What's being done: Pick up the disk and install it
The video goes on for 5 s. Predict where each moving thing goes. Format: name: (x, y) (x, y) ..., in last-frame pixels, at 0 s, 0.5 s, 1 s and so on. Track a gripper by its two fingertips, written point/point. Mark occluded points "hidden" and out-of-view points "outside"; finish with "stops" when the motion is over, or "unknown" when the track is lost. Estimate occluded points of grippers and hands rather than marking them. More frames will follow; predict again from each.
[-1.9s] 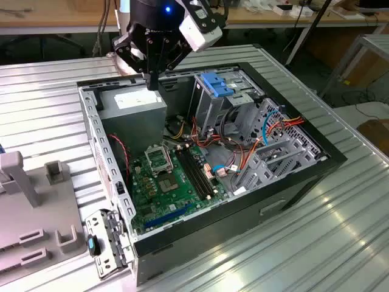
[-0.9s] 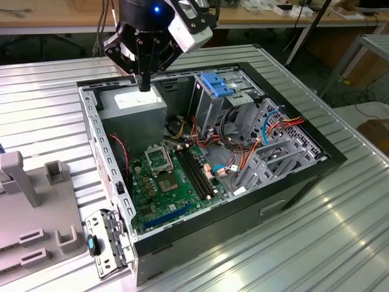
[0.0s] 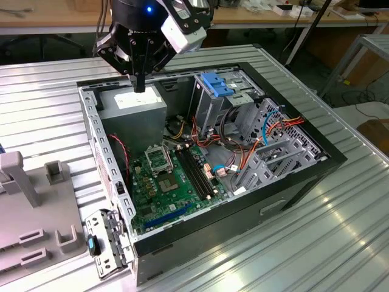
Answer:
gripper: (141, 91)/(141, 91) (138, 91)/(138, 91) (136, 91)/(136, 91) (133, 92)/(133, 92) (131, 92)/(131, 92) (129, 93)/(129, 93) (127, 93)/(126, 93) (124, 93)/(124, 93) (122, 94)/(122, 94) stops

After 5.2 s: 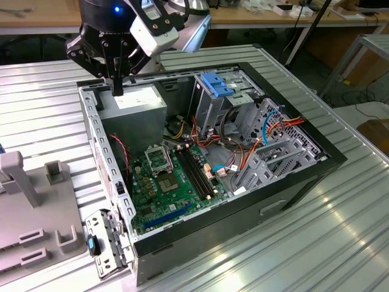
gripper: (119, 94)/(119, 94) (117, 95)/(116, 95) (114, 95)/(114, 95) (111, 96)/(111, 96) (107, 96)/(107, 96) (103, 97)/(103, 97) (100, 97)/(100, 97) (97, 98)/(96, 98) (93, 99)/(93, 99) (90, 99)/(89, 99) (85, 100)/(85, 100)

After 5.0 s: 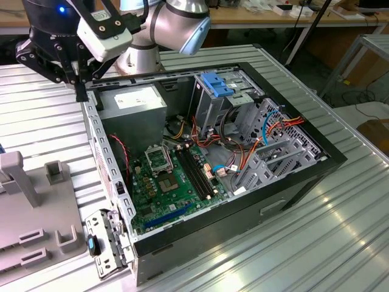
gripper: (85, 100)/(85, 100) (78, 101)/(78, 101) (70, 102)/(70, 102) (56, 101)/(55, 101) (40, 99)/(39, 99) (25, 96)/(25, 96) (15, 93)/(15, 93) (2, 90)/(2, 90) outside outside outside

